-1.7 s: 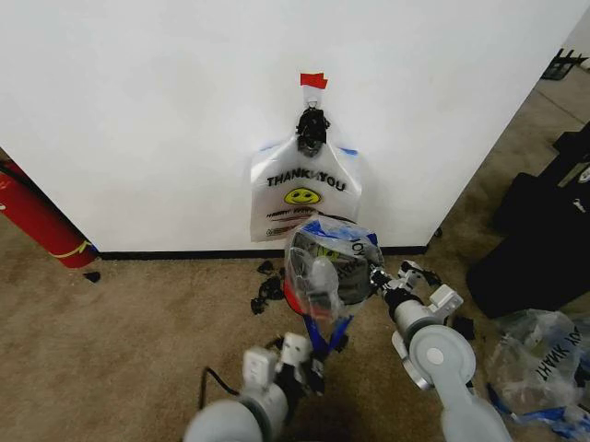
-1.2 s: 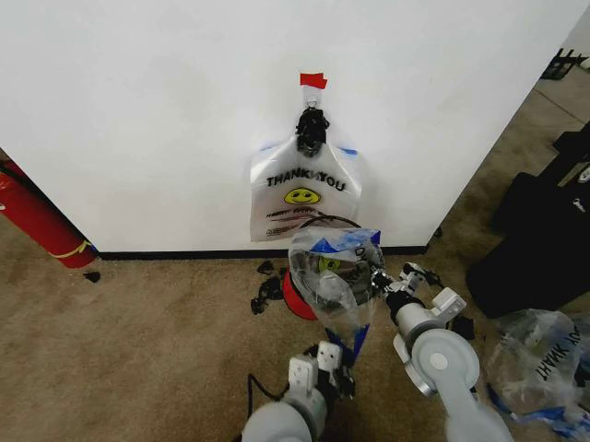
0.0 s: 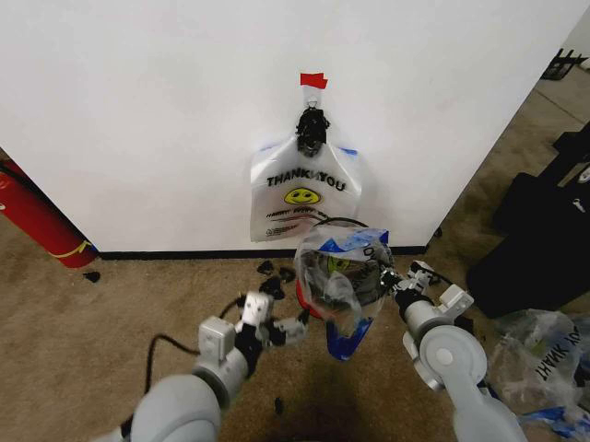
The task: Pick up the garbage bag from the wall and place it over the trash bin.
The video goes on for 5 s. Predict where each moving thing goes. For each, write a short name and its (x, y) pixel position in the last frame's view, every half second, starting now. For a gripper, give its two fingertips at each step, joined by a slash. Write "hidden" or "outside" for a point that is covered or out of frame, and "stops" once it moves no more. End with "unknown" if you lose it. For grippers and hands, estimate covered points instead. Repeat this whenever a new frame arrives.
clear plastic bag with blue handles: (343, 280) (341, 301) (340, 316) (337, 310) (335, 306) (335, 306) (336, 306) (334, 307) (329, 300) (321, 294) (314, 287)
red and black mesh trash bin: (339, 271) (336, 289) (333, 303) (331, 299) (331, 295) (332, 294) (333, 294) (331, 296) (326, 300) (323, 294) (319, 288)
robot's left gripper: (269, 292)/(309, 306) (298, 235)/(331, 271) (327, 257)/(350, 295) (326, 266)/(336, 284) (320, 266)/(321, 267) (315, 268)/(320, 277) (311, 255)/(318, 273) (320, 263)/(320, 263) (324, 236)/(324, 236) (287, 236)/(287, 236) (258, 242)/(258, 242)
robot's right gripper: (380, 262)/(380, 262) (373, 280)/(373, 280) (369, 288)/(369, 288) (370, 283)/(369, 283) (371, 279)/(371, 279) (370, 280)/(370, 280) (370, 279)/(369, 279) (369, 280)/(369, 280) (365, 285)/(365, 285) (362, 277)/(362, 277) (355, 269)/(355, 268)

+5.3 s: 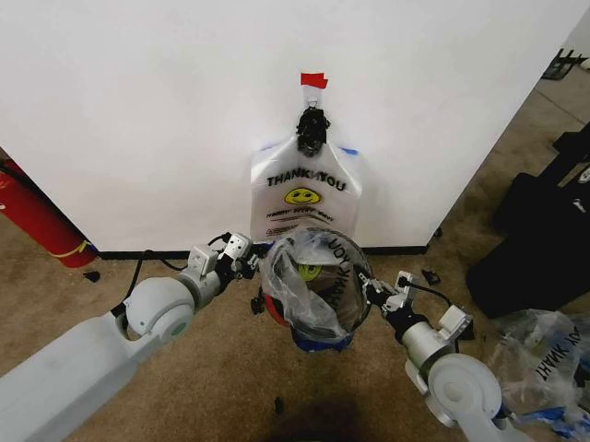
clear plastic bag with blue handles: (314, 285) (328, 280) (365, 270) (369, 271) (372, 271) (370, 271) (364, 270) (360, 270) (359, 270) stops
red and black mesh trash bin: (317, 286) (329, 281) (354, 272) (356, 272) (359, 272) (356, 271) (350, 269) stops
robot's left gripper: (262, 245)/(266, 248) (244, 244)/(267, 252) (243, 247)/(276, 244) (274, 272)/(305, 272) (296, 287)/(321, 291) (310, 295)/(338, 312) (315, 297)/(342, 314) (321, 296)/(335, 304) (323, 296)/(323, 296) (314, 301)/(314, 301) (306, 308)/(306, 308)
robot's right gripper: (357, 267)/(357, 267) (368, 268)/(368, 267) (397, 273)/(397, 273) (405, 289)/(405, 289) (412, 281)/(412, 281) (398, 273)/(398, 273) (394, 271)/(394, 271) stops

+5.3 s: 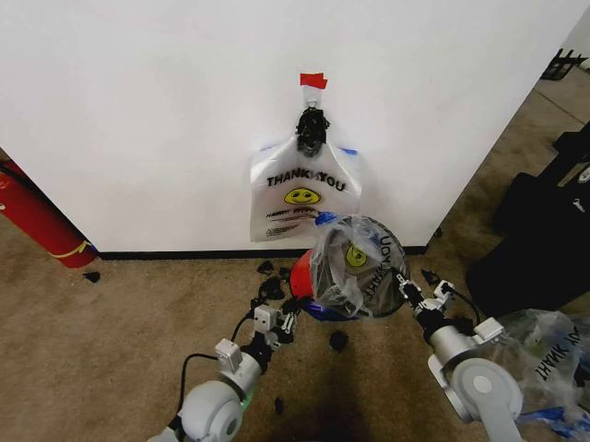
red and black mesh trash bin: (349, 268) (355, 265) (360, 263) (362, 261) (360, 262) (357, 265) (353, 268) (350, 271) (349, 271) (354, 269) (365, 266)
robot's left gripper: (295, 297)/(301, 300) (258, 293)/(282, 303) (257, 267)/(292, 280) (291, 252)/(305, 261) (325, 276)/(325, 276) (342, 270)/(342, 270) (355, 261)/(355, 261) (368, 266)/(368, 266) (370, 263)/(370, 264) (368, 263)/(368, 263) (366, 259)/(367, 259)
robot's right gripper: (395, 270)/(395, 270) (398, 267)/(398, 267) (400, 263)/(400, 263) (408, 257)/(408, 257) (403, 252)/(403, 252) (403, 252)/(402, 252) (398, 254)/(397, 254) (396, 253)/(396, 253) (393, 254)/(393, 254) (405, 252)/(405, 252) (410, 254)/(410, 254)

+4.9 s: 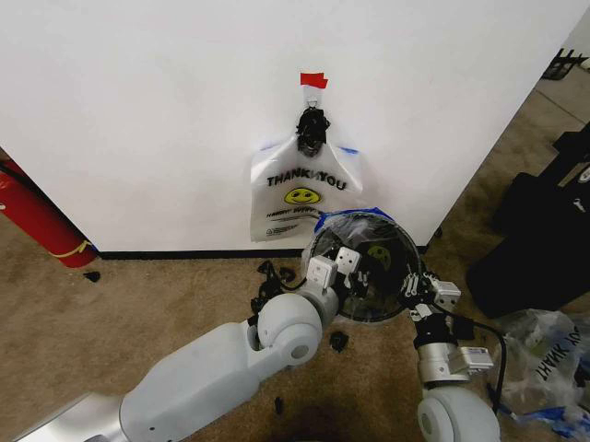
clear plastic bag with blue handles: (361, 264) (363, 263) (362, 263) (360, 263) (356, 265) (350, 269) (346, 274) (342, 277) (338, 279) (338, 280) (347, 275)
red and black mesh trash bin: (364, 266) (366, 265) (365, 264) (363, 265) (359, 267) (353, 271) (349, 274) (345, 276) (342, 279) (342, 279) (351, 275)
robot's left gripper: (366, 265)/(367, 265) (356, 243)/(357, 243) (357, 241)/(358, 241) (361, 240)/(361, 240) (362, 245)/(362, 245) (366, 264)/(367, 264) (366, 277)/(366, 277) (371, 284)/(371, 284) (381, 285)/(381, 285) (377, 281)/(377, 281) (375, 273)/(376, 273)
robot's right gripper: (411, 254)/(410, 254) (413, 255)/(413, 255) (413, 252)/(413, 252) (407, 253)/(407, 253) (404, 257)/(403, 257) (396, 256)/(395, 256) (394, 257)/(394, 257) (389, 260)/(388, 260) (386, 261)/(386, 261) (386, 260)/(386, 260) (400, 259)/(400, 259)

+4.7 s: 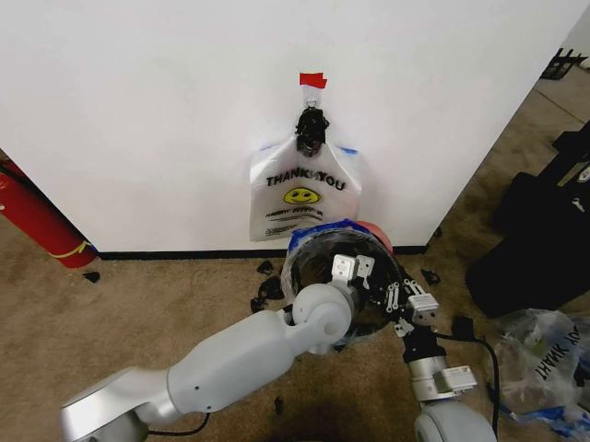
clear plastic bag with blue handles: (340, 279) (352, 273) (354, 271) (356, 269) (354, 267) (351, 268) (357, 271) (358, 275) (352, 282) stops
red and black mesh trash bin: (344, 278) (355, 273) (358, 271) (360, 270) (358, 268) (355, 269) (360, 271) (361, 274) (360, 280) stops
robot's left gripper: (380, 282)/(380, 282) (368, 263)/(368, 263) (349, 239)/(349, 239) (356, 241)/(356, 241) (365, 246)/(365, 246) (372, 247)/(372, 247) (392, 276)/(393, 276) (367, 270)/(374, 273) (283, 235)/(310, 243) (288, 252)/(326, 271) (293, 256)/(328, 277)
robot's right gripper: (390, 260)/(390, 260) (402, 259)/(402, 259) (402, 258)/(402, 258) (403, 258)/(403, 258) (403, 256)/(403, 256) (400, 258)/(399, 258) (404, 260)/(404, 260) (403, 270)/(402, 270) (401, 279)/(400, 279) stops

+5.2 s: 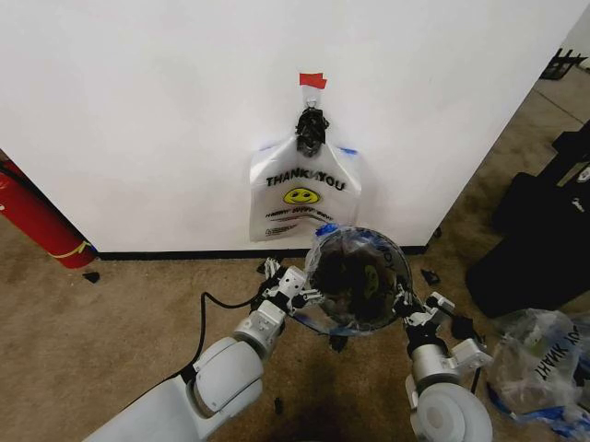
clear plastic bag with blue handles: (351, 282) (349, 281) (348, 280) (348, 280) (348, 280) (349, 280) (348, 279) (348, 277) (343, 279) (328, 287) (305, 296)
red and black mesh trash bin: (358, 280) (356, 280) (356, 279) (356, 279) (356, 278) (356, 278) (355, 277) (356, 276) (350, 278) (332, 288) (309, 297)
robot's left gripper: (290, 253)/(324, 275) (280, 247)/(313, 267) (276, 242)/(311, 261) (270, 242)/(304, 259) (272, 245)/(306, 262) (271, 251)/(305, 265) (272, 248)/(306, 261) (265, 246)/(300, 254) (251, 245)/(287, 253) (198, 249)/(238, 246) (162, 280)/(203, 274)
robot's right gripper: (400, 278)/(400, 278) (398, 278)/(398, 278) (397, 276)/(397, 276) (396, 275)/(395, 275) (396, 275)/(396, 274) (396, 274)/(396, 274) (395, 273)/(394, 273) (397, 273)/(396, 273) (397, 274)/(397, 274) (371, 286)/(371, 286) (347, 287)/(347, 287)

